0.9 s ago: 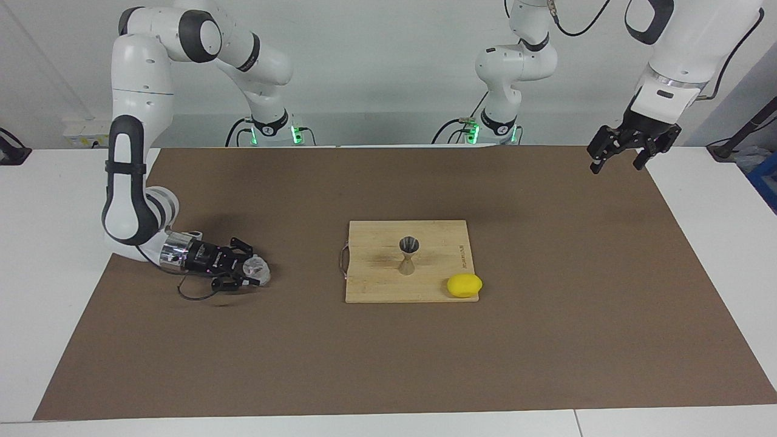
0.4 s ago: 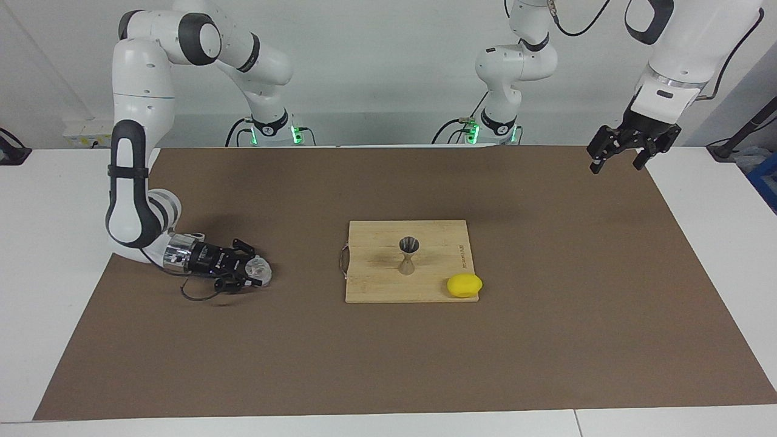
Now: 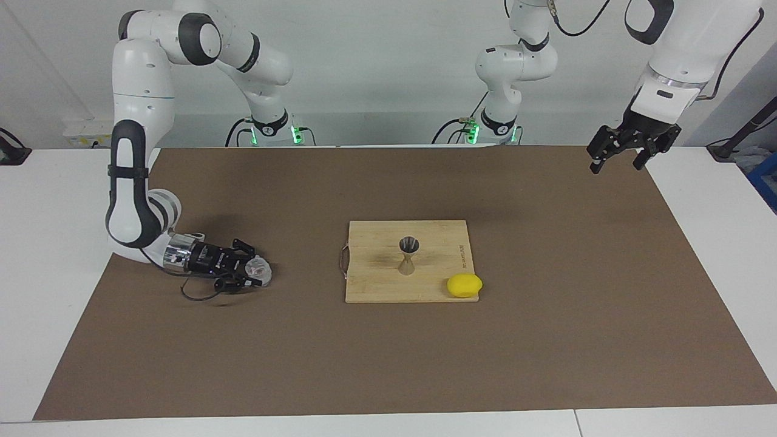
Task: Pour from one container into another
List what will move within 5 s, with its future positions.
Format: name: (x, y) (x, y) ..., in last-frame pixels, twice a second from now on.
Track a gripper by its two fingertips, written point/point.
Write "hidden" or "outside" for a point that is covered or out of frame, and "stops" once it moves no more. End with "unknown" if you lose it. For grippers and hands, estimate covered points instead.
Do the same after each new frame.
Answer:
robot's right gripper: (269, 266)/(263, 283) (269, 267)/(263, 283) (269, 263)/(260, 287) (265, 257)/(254, 288) (250, 242)/(242, 272) (223, 221)/(226, 247) (205, 219)/(227, 234) (195, 200)/(230, 209) (176, 174)/(214, 182) (176, 170)/(215, 176) (175, 164)/(215, 168)

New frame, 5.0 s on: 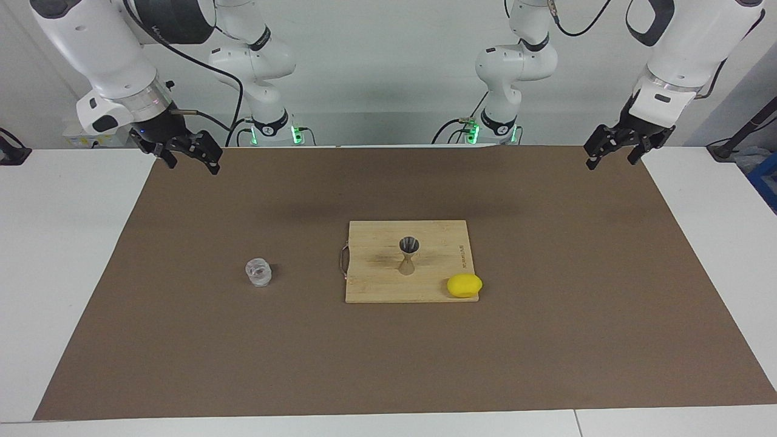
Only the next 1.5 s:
robot's right gripper: (175, 164)/(215, 170) (157, 152)/(201, 156) (152, 159)/(198, 162) (152, 159)/(198, 162)

